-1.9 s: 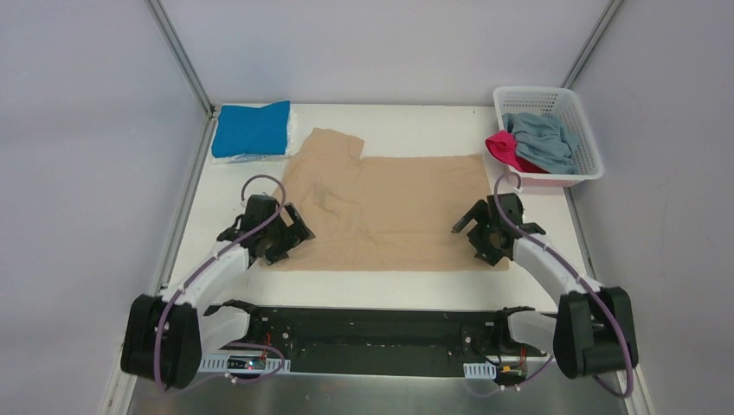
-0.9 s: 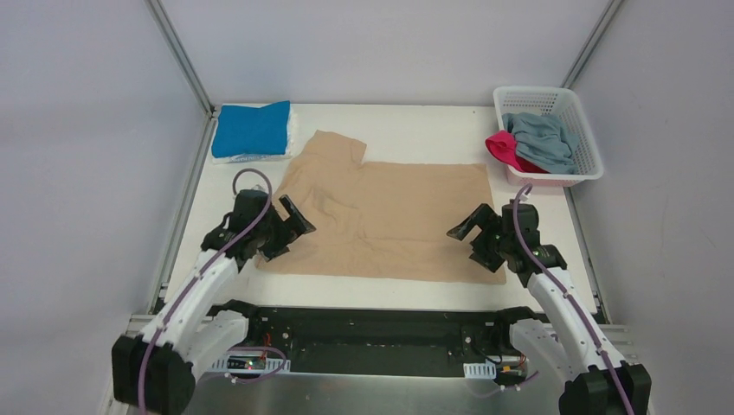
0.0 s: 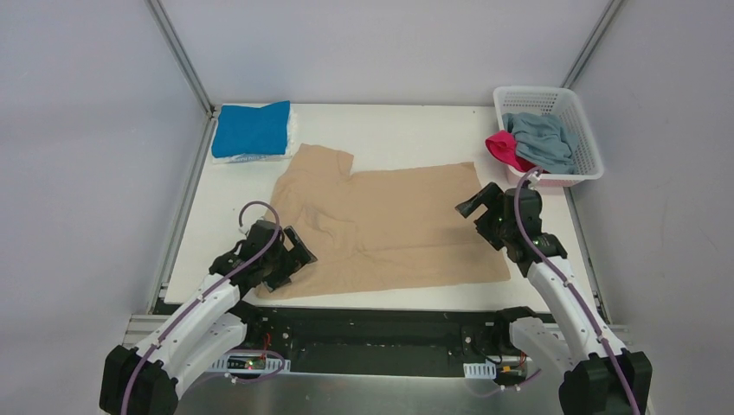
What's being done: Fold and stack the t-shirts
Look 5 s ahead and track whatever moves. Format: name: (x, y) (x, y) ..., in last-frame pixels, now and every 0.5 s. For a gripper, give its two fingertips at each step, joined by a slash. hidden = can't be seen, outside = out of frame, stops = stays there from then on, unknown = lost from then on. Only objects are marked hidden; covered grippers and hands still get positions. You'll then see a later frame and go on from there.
robot's left gripper: (290, 278)/(315, 258) (279, 191)/(309, 174) (294, 132)/(322, 125) (300, 146)/(315, 142) (299, 151)/(312, 147) (307, 150)/(307, 150) stops
robot's right gripper: (458, 207)/(479, 229) (457, 162)/(483, 179) (459, 152)/(485, 165) (462, 155)/(489, 169) (462, 156)/(489, 169) (466, 156)/(493, 170) (464, 154)/(491, 167) (457, 147)/(481, 157) (461, 156)/(477, 162) (464, 159)/(476, 163) (468, 164)/(468, 164)

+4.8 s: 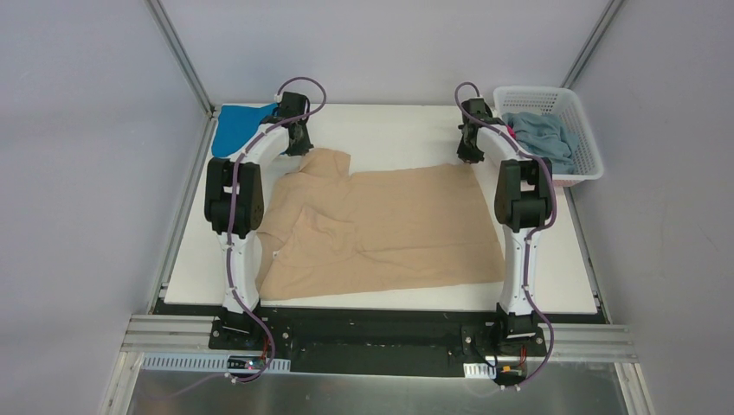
tan t-shirt: (377, 228) (379, 231) (380, 235) (382, 240) (383, 245) stops
robot's left gripper: (304, 152)/(304, 152) (303, 153)/(303, 153) (302, 181)/(302, 181) (293, 200)/(293, 200) (285, 213)/(285, 213) (282, 219)/(282, 219) (283, 243)/(283, 243) (289, 261)/(289, 261) (296, 261)/(296, 261) (270, 284)/(300, 265) (279, 238)/(308, 221)
robot's right gripper: (467, 161)/(470, 162) (470, 168)/(470, 168) (473, 176)/(473, 176) (484, 188)/(484, 188) (496, 190)/(496, 190) (499, 191)/(499, 191) (499, 203)/(499, 203) (499, 218)/(499, 218) (500, 219)/(501, 219) (487, 214)/(517, 225) (380, 239)/(406, 229)

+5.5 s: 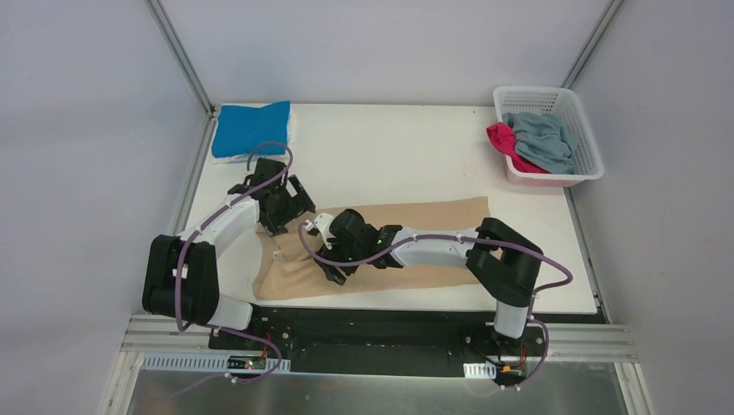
tan t-shirt: (381, 249) (381, 249) (381, 249) (381, 249) (381, 249) (381, 248) (387, 239) (398, 222) (379, 215) stops
robot's left gripper: (289, 228)/(314, 210) (292, 235)/(316, 217) (292, 234)/(316, 216) (291, 233)/(316, 215) (289, 237)/(314, 218) (303, 241)/(330, 226) (309, 230)/(334, 212) (359, 147)/(377, 129) (379, 124)/(389, 103) (372, 116)/(383, 96) (365, 67)/(387, 51)
robot's right gripper: (328, 277)/(340, 259) (327, 272)/(334, 258) (328, 262)/(329, 262) (346, 266)/(346, 266) (355, 278)/(360, 257) (405, 195)/(436, 197) (415, 209)/(442, 222) (405, 249)/(433, 257) (365, 253)/(392, 256) (362, 251)/(390, 251) (375, 230)/(404, 233)

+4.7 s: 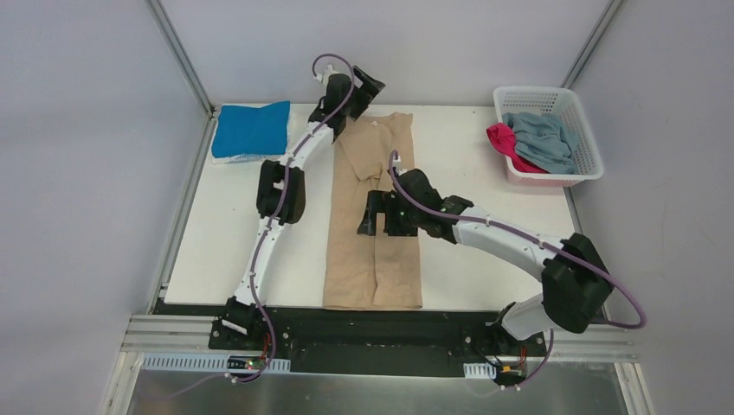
tan t-shirt: (374, 213) (374, 213) (374, 213) (374, 213) (374, 209) (374, 195) (374, 181) (374, 175) stops
robot's left gripper: (369, 102)/(384, 83) (345, 130)/(370, 119) (317, 279)/(343, 267) (322, 304)/(332, 300) (330, 297)/(330, 297) (341, 242)/(341, 242) (338, 197)/(338, 197) (339, 178)/(339, 178) (337, 179)/(337, 179) (324, 180)/(348, 167) (313, 207)/(338, 193)
robot's right gripper: (359, 232)/(387, 232) (395, 250)/(423, 258) (405, 291)/(429, 303) (410, 298)/(419, 304) (413, 300)/(414, 300) (404, 251)/(405, 251) (403, 202)/(404, 202) (404, 183)/(404, 183) (404, 181)/(404, 181) (394, 164)/(416, 179) (381, 184)/(405, 195)

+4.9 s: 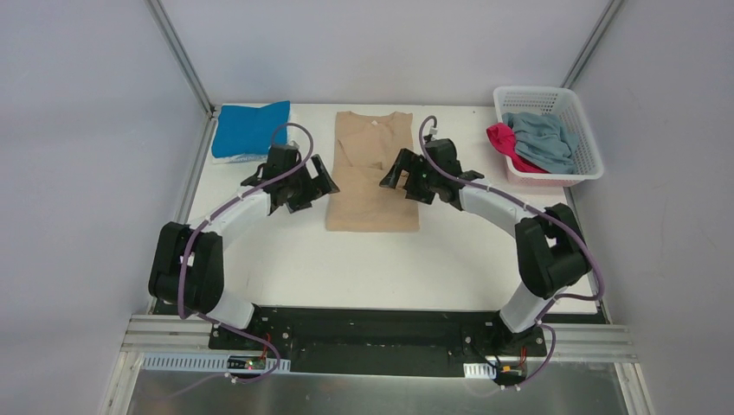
tan t-shirt: (374, 173) (374, 173) (374, 173) (373, 176) (371, 190) (369, 204) (367, 210) (366, 207) (366, 204) (367, 200) (368, 197)
robot's left gripper: (313, 202)/(338, 188) (311, 223)/(336, 208) (320, 231)/(336, 222) (331, 221)/(333, 220) (331, 221)/(331, 221) (322, 237)/(322, 237) (314, 229)/(314, 229) (311, 194)/(311, 194) (321, 166)/(321, 166) (329, 158)/(329, 158) (315, 159)/(341, 146)
robot's right gripper: (382, 183)/(406, 194) (378, 167)/(402, 178) (399, 189)/(425, 201) (406, 219)/(428, 233) (415, 226)/(415, 227) (416, 248)/(416, 248) (413, 249)/(413, 249) (412, 213)/(413, 213) (418, 190)/(418, 191) (418, 181)/(418, 181) (417, 156)/(430, 180)

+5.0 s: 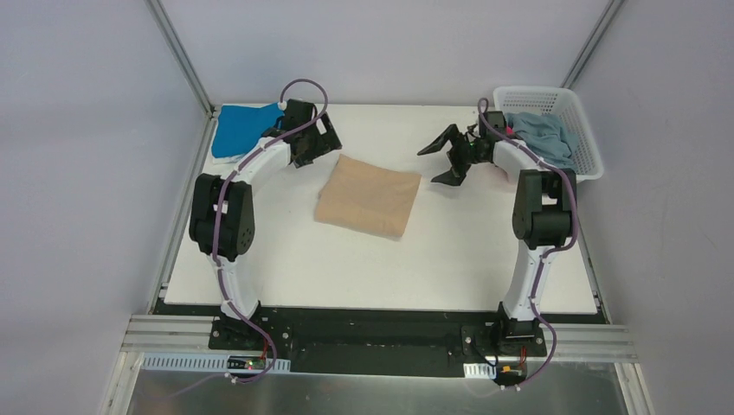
tan t-shirt: (368, 197) (368, 197) (365, 207) (362, 213) (362, 214) (364, 214) (371, 207) (349, 184) (305, 137) (292, 125) (278, 103)
robot's left gripper: (315, 159)/(341, 146) (343, 173)/(368, 161) (341, 211)/(364, 197) (327, 217)/(353, 205) (304, 219)/(332, 206) (318, 219)/(338, 211) (342, 206)/(343, 206) (318, 163)/(319, 163) (282, 114)/(282, 114) (278, 98)/(278, 98) (269, 75)/(270, 75)
robot's right gripper: (419, 154)/(432, 179) (379, 181)/(395, 202) (390, 203)/(402, 227) (405, 201)/(422, 221) (432, 197)/(456, 214) (440, 206)/(466, 222) (444, 208)/(471, 224) (453, 211)/(481, 227) (456, 208)/(485, 222) stops

